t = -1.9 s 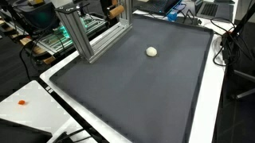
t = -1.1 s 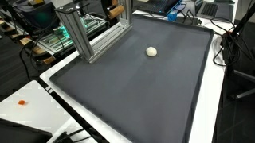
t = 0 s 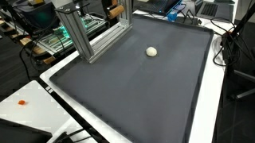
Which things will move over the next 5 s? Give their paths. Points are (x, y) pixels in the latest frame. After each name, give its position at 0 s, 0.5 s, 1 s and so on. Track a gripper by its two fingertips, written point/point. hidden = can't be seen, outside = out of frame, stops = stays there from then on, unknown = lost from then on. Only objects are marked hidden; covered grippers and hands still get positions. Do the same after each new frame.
wooden dough roller: (115, 6) (115, 6) (115, 6) (115, 6) (115, 6) (115, 6) (115, 6) (115, 6) (115, 5) (118, 3) (132, 1)

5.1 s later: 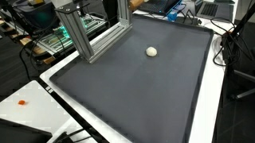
wooden dough roller: (135, 0) (137, 1) (143, 3) (153, 13) (155, 26) (156, 35) (156, 37) (153, 36) (152, 36) (152, 37) (154, 39)
black robot gripper: outside outside outside outside (149, 9)/(158, 6) (151, 18)/(161, 16) (152, 22)/(161, 19) (150, 21)/(159, 19) (149, 22)/(157, 20) (148, 23)/(157, 20) (150, 24)/(160, 22)

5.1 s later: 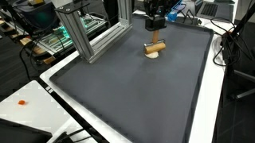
wooden dough roller: (155, 39) (158, 43) (157, 42) (156, 40) (153, 37) (151, 36) (151, 36) (151, 37) (153, 38) (155, 39) (158, 40)
black robot gripper: (151, 25)/(161, 22) (152, 27)/(163, 25) (152, 28)/(163, 25) (151, 26)/(161, 23) (150, 24)/(158, 21) (148, 23)/(156, 20) (149, 23)/(155, 19) (152, 23)/(153, 19) (154, 25)/(154, 20) (157, 26)/(155, 21) (160, 27)/(156, 22)

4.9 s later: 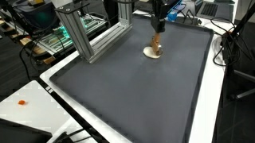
wooden dough roller: (157, 40) (160, 40) (156, 40) (150, 40) (144, 41) (140, 42) (141, 41) (146, 39) (153, 38) stops
black robot gripper: (159, 27)/(156, 22) (162, 27)/(158, 22) (158, 28)/(155, 22) (152, 28)/(150, 23) (146, 29)/(145, 24) (143, 30)/(142, 25) (145, 30)/(143, 24) (149, 27)/(147, 22) (155, 25)/(152, 20) (158, 26)/(155, 20) (156, 26)/(153, 21)

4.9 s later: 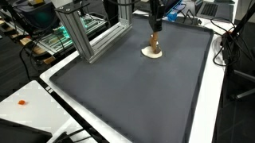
wooden dough roller: (155, 38) (151, 39) (147, 39) (145, 35) (143, 30) (136, 17) (128, 7) (122, 5) (118, 4) (117, 4) (116, 5)
black robot gripper: (157, 26)/(154, 21) (153, 26)/(151, 21) (149, 27)/(148, 21) (146, 23)/(146, 18) (142, 16)/(143, 12) (135, 3)/(138, 0) outside outside outside outside outside

